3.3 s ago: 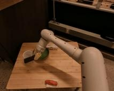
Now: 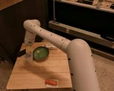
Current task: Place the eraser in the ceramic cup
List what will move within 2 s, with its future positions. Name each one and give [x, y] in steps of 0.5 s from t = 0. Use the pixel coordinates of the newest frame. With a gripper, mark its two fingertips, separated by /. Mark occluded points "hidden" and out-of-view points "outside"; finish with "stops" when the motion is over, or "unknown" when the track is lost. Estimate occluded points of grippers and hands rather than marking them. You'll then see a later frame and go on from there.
black rectangular eraser: [23, 52] [24, 52] [28, 50] [29, 50] [30, 51]
robot's right gripper: [27, 51]/[27, 52] [26, 53]/[26, 53] [32, 48]/[32, 49] [33, 47]/[33, 48] [34, 48]/[34, 52]

